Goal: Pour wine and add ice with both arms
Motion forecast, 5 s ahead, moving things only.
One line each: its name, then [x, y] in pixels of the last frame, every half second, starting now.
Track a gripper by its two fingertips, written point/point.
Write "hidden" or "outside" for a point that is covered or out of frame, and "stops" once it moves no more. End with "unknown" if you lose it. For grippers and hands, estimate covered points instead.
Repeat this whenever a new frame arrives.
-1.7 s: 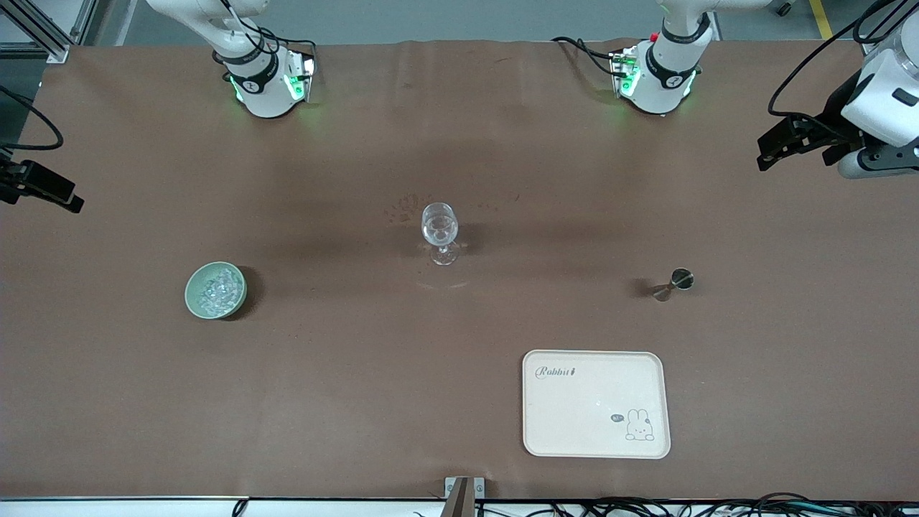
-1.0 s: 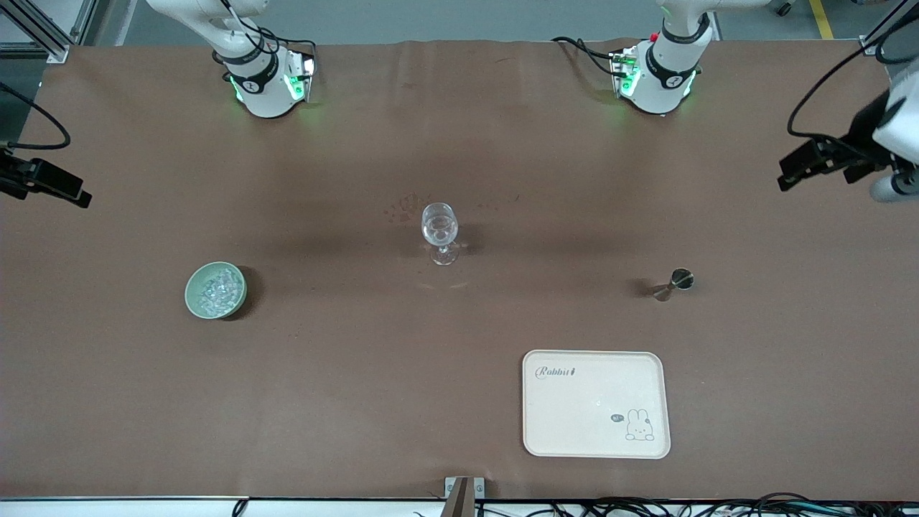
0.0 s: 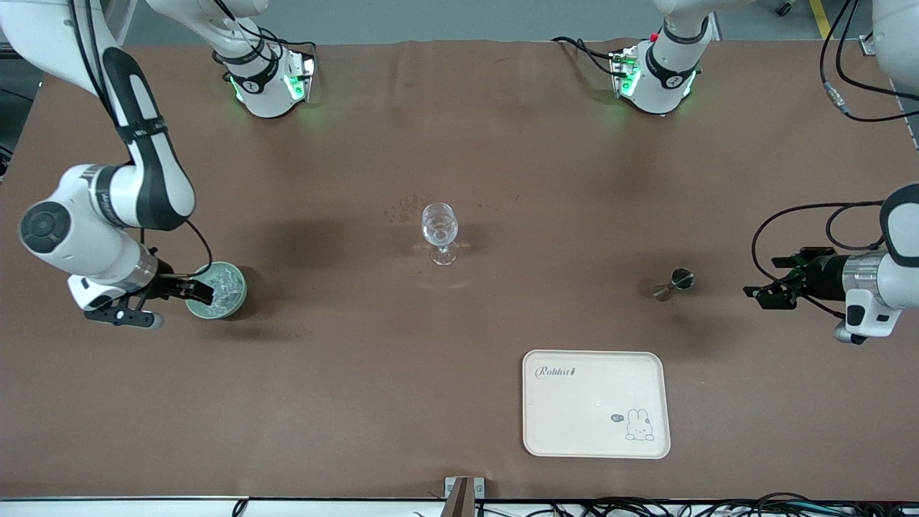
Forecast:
clear ice cube: [224, 290] [224, 290] [224, 290] [224, 290] [224, 290] [224, 290] [224, 290] [222, 290] [211, 291] [165, 291] [65, 259]
robot's left gripper: [747, 291]/[772, 264] [710, 312]/[718, 279] [692, 315]/[698, 281] [684, 315]/[688, 283] [674, 302]/[680, 271] [665, 299]/[671, 270] [661, 293]/[665, 270] [661, 293]/[665, 270] [661, 291]/[664, 272] stops
robot's right gripper: [167, 295]/[207, 300] [186, 294]/[219, 298] [197, 290]/[225, 292] [200, 289]/[225, 291] [205, 289]/[224, 291] [206, 289]/[225, 291] [208, 288]/[225, 290] [212, 288]/[222, 289] [210, 291]/[219, 292] [161, 295]/[172, 296] [60, 258]/[73, 260]

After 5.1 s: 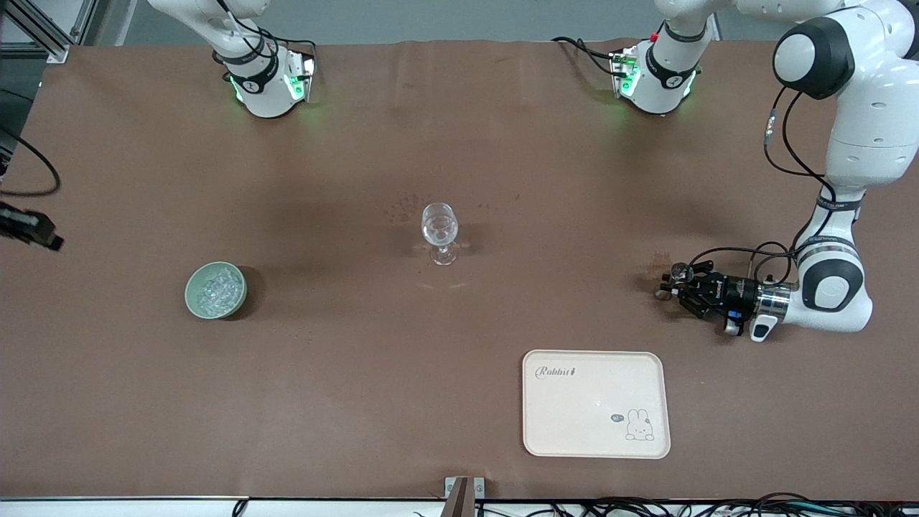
steel jigger: [672, 281] [666, 283] [643, 282] [614, 279] [571, 267] [534, 251] [486, 230] [464, 220] [456, 219] stops
clear ice cube: [50, 247] [23, 210] [26, 211] [30, 211] stops
robot's left gripper: [661, 286]/[662, 278] [654, 287]/[655, 279] [635, 285]/[636, 277] [602, 279]/[604, 271] [552, 271]/[554, 262] [521, 255]/[524, 246] [476, 237]/[478, 227] [463, 228]/[465, 219] [455, 229]/[457, 219] [458, 227]/[460, 217] [460, 222]/[461, 213]
robot's right gripper: [46, 243]/[59, 245] [18, 204]/[33, 206] [22, 205]/[37, 208] [27, 206]/[41, 208] stops

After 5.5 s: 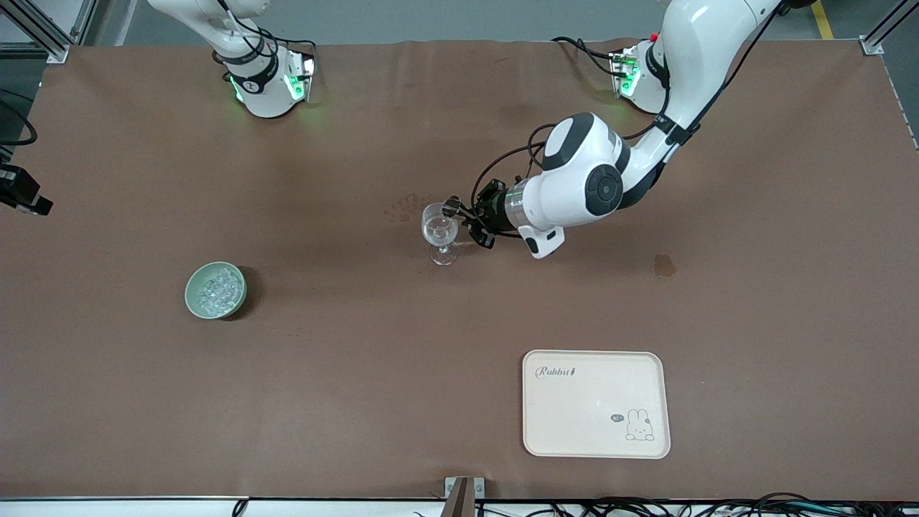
steel jigger: [455, 213] [452, 205] [449, 201] [503, 270] [603, 347] [616, 363] [624, 380] [633, 395] stops
clear ice cube: [37, 211] [37, 211] [37, 211] [78, 211] [186, 196] [299, 188] [384, 200] [441, 212] [445, 216] [449, 220] [448, 223]
robot's left gripper: [464, 223]/[466, 214] [464, 222]/[466, 213] [450, 210]/[453, 201] [491, 275]/[492, 265] [609, 372]/[605, 359] [599, 374]/[596, 361] [617, 390]/[613, 379] [626, 411]/[621, 400] [632, 414]/[627, 404] [630, 410]/[625, 401] [634, 414]/[625, 397]
robot's right gripper: [34, 207]/[48, 209] [34, 207]/[48, 209] [34, 207]/[48, 209] [66, 208]/[80, 209] [175, 195]/[188, 198] [297, 179]/[310, 182] [396, 202]/[408, 204] [417, 219]/[429, 222] [423, 215]/[434, 217] stops

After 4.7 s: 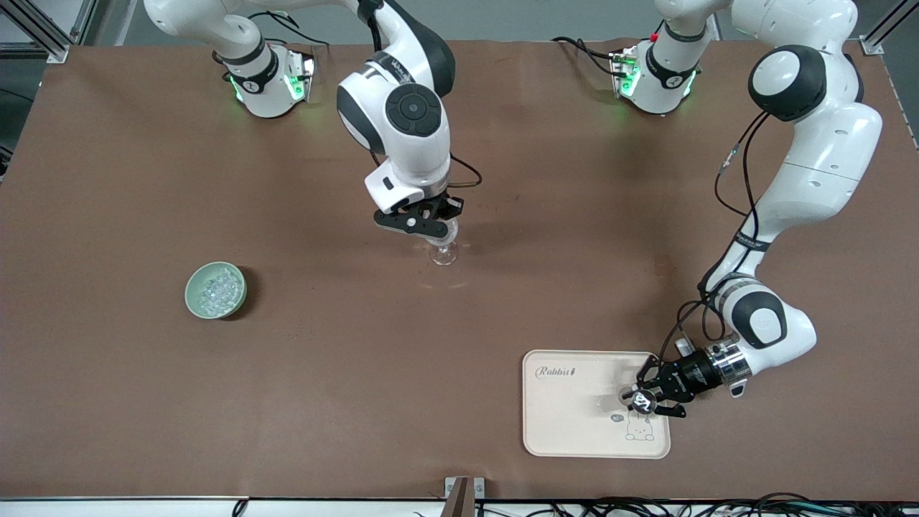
robot's left gripper: [629, 409]/[625, 401] [638, 417]/[624, 392] [660, 424]/[638, 385] [667, 414]/[648, 373] [671, 409]/[654, 367] [715, 396]/[708, 352] [733, 356]/[747, 315] [754, 298]/[798, 272] [783, 241]/[845, 223] [778, 201]/[845, 192] [776, 175]/[841, 168]
robot's right gripper: [424, 217]/[434, 219] [425, 219]/[435, 221] [423, 219]/[436, 222] [417, 219]/[441, 224] [346, 232]/[391, 248] [178, 222]/[228, 243] [44, 186]/[101, 201] outside/[56, 176] outside/[51, 188] outside/[61, 188] [3, 177]/[64, 183]

